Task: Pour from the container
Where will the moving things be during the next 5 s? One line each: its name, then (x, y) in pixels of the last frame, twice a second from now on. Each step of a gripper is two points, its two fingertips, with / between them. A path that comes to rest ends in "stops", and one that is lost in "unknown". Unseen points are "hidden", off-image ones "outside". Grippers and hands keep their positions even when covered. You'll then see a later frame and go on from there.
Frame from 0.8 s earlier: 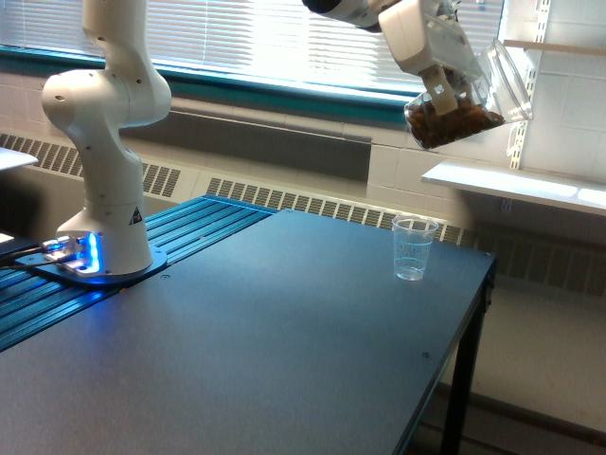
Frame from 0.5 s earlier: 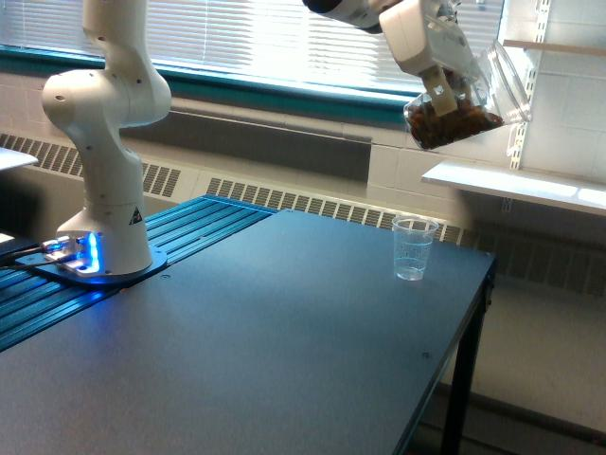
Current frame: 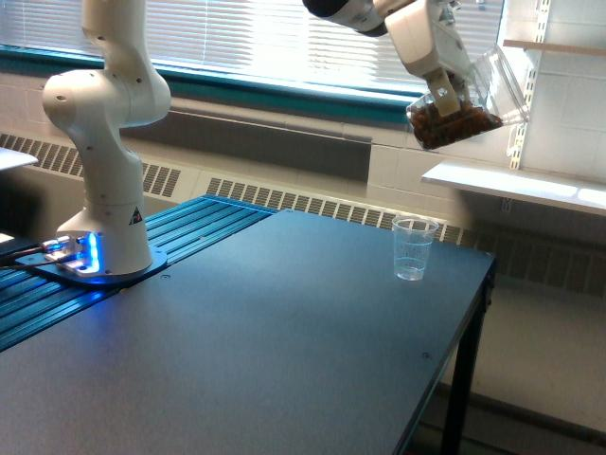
clear plastic container: (467, 100) (454, 99) (443, 101) (434, 110) (422, 121) (398, 142) (388, 154) (384, 163) (386, 172) (388, 178) (391, 181)
brown beans: (450, 124) (437, 121) (426, 123) (420, 130) (411, 139) (389, 159) (379, 170) (375, 177) (376, 184) (377, 189) (379, 191)
gripper: (455, 124)/(457, 125) (442, 120)/(443, 120) (428, 119)/(428, 119) (426, 128)/(425, 128) (415, 135)/(414, 136) (392, 156)/(390, 156) (380, 167)/(378, 167) (378, 174)/(376, 174) (383, 181)/(381, 181) (383, 187)/(381, 188) (387, 187)/(385, 187)

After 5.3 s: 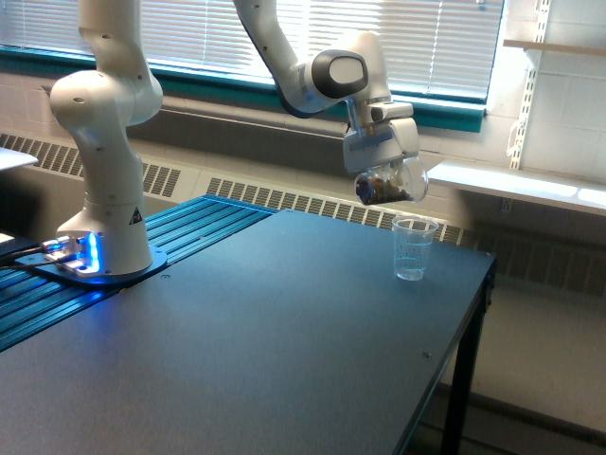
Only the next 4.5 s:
brown beans: (381, 192) (381, 196) (384, 203) (391, 205) (400, 230) (409, 261) stops

